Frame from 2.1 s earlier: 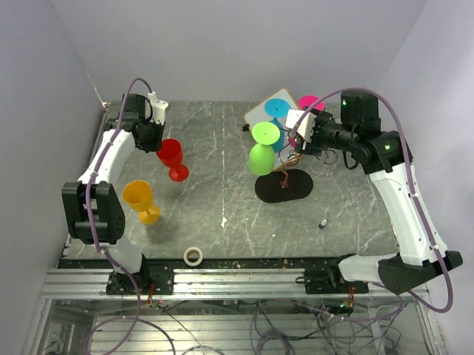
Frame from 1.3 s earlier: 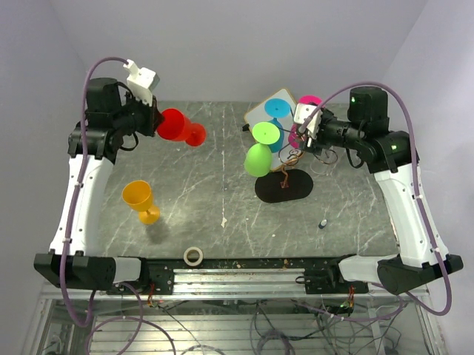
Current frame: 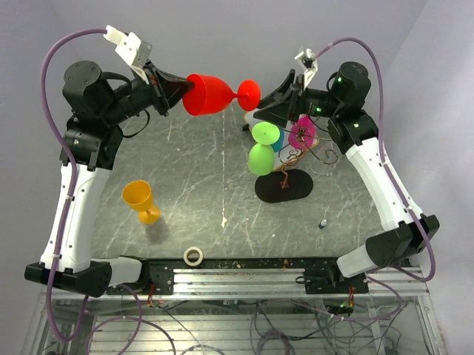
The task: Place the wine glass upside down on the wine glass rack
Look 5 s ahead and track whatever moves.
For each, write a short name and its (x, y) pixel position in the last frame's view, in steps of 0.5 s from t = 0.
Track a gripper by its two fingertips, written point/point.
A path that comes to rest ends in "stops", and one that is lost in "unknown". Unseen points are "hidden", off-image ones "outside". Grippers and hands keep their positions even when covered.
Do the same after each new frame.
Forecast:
red plastic wine glass: (217, 95) (215, 92) (215, 93) (217, 96) (221, 104) (232, 125) (257, 161) (279, 178) (297, 184) (296, 174) (290, 168)
robot's left gripper: (195, 84)/(195, 84) (193, 81)/(193, 81) (194, 82)/(194, 82) (197, 90)/(200, 94) (184, 89)/(200, 107) (156, 89)/(177, 118) (151, 104)/(171, 130) (146, 108)/(169, 127) (145, 110)/(169, 128) (142, 113)/(167, 131) (141, 113)/(166, 130)
robot's right gripper: (254, 114)/(255, 105) (246, 102)/(248, 99) (245, 97)/(246, 96) (247, 94)/(248, 94) (251, 94)/(252, 93) (262, 103)/(262, 102) (282, 128)/(283, 126) (304, 144)/(304, 142) (323, 156)/(323, 154) (320, 143)/(320, 142) (311, 138)/(311, 137)

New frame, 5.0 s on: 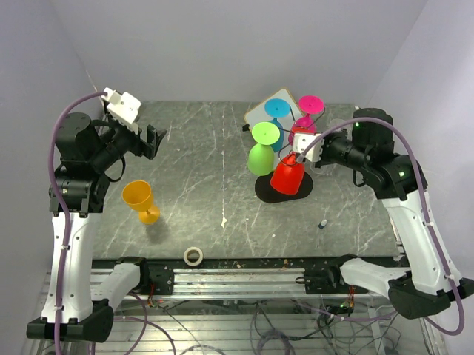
red plastic wine glass: (290, 168) (281, 170) (276, 174) (280, 180) (285, 183) (286, 185) (287, 183) (287, 180) (288, 177) stops
robot's left gripper: (141, 113)/(166, 130) (141, 113)/(165, 130) (142, 113)/(166, 130) (142, 113)/(167, 130) (144, 117)/(167, 133) (142, 117)/(165, 134) (139, 124)/(163, 140) (133, 135)/(156, 150) (127, 154)/(148, 170) (118, 166)/(139, 183) (120, 183)/(133, 192)
robot's right gripper: (311, 138)/(311, 137) (299, 139)/(299, 137) (293, 142)/(293, 140) (297, 148)/(297, 147) (305, 152)/(305, 151) (305, 155)/(305, 153) (306, 156)/(306, 152) (307, 161)/(308, 153) (310, 165)/(313, 149) (315, 169)/(320, 147) (316, 169)/(321, 148)

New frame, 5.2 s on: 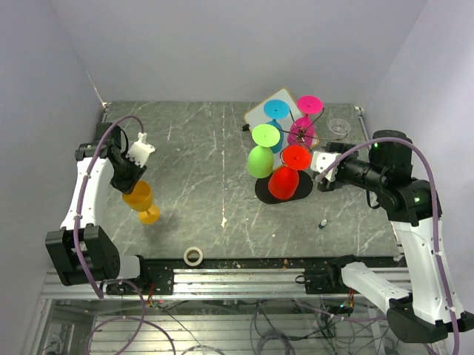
orange plastic wine glass: (141, 201) (141, 190) (151, 168) (167, 139) (183, 119) (198, 109) stops
robot's left gripper: (126, 188)/(133, 193) (132, 185)/(132, 185) (137, 165)/(137, 165) (151, 131)/(151, 131) (154, 111)/(154, 111) (178, 106)/(178, 106) stops
robot's right gripper: (316, 169)/(321, 148) (320, 168)/(326, 147) (334, 162)/(345, 141) (321, 137)/(334, 120) (296, 116)/(304, 103) (250, 117)/(254, 105) (238, 110)/(241, 103) (233, 105)/(235, 102) stops

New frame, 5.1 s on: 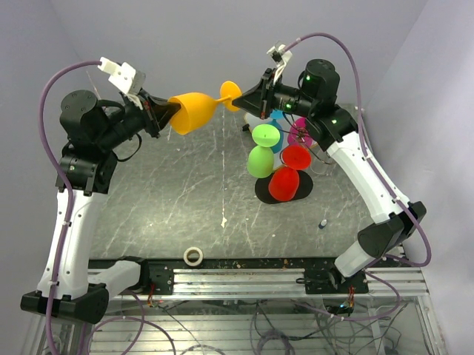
orange plastic wine glass: (200, 109) (212, 111) (247, 126) (281, 153) (305, 179) (319, 188) (328, 187) (332, 178) (326, 173) (320, 170) (316, 173)
robot's left gripper: (181, 105)/(181, 105) (176, 106)/(187, 114) (155, 105)/(178, 121) (148, 112)/(174, 128) (147, 122)/(173, 139) (150, 126)/(175, 144) stops
robot's right gripper: (232, 102)/(233, 101) (243, 97)/(243, 96) (275, 93)/(276, 92) (316, 123)/(316, 121) (336, 147)/(337, 145) (348, 163)/(349, 161) (357, 165)/(358, 163) (357, 150)/(358, 148) (346, 144)/(347, 142) (335, 142)/(336, 140) (329, 144)/(330, 142)

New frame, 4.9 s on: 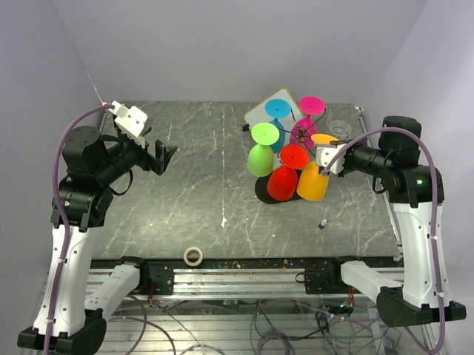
orange plastic wine glass: (315, 172) (317, 177) (320, 179) (323, 182) (324, 183) (322, 178) (320, 171) stops
robot's right gripper: (330, 144)/(330, 142) (331, 149)/(331, 147) (337, 152)/(337, 151) (340, 157)/(340, 155) (340, 158)/(340, 155) (339, 158)/(339, 154) (340, 159)/(341, 153) (340, 160)/(342, 153) (345, 162)/(350, 147) (358, 164)/(374, 139) (377, 144)/(411, 127)

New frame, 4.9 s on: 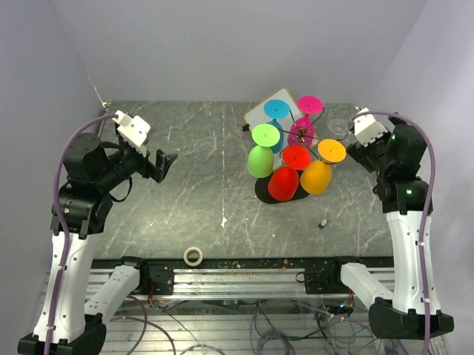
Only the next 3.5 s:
robot's left gripper: (153, 134)/(176, 154) (151, 135)/(176, 155) (134, 131)/(164, 143) (112, 127)/(145, 128) (110, 126)/(144, 129) (108, 130)/(142, 132) stops
robot's right gripper: (373, 150)/(404, 129) (380, 131)/(419, 125) (377, 132)/(415, 129) (374, 131)/(412, 129) (370, 134)/(409, 132) (369, 141)/(407, 138) (373, 144)/(412, 144) (370, 147)/(408, 147)

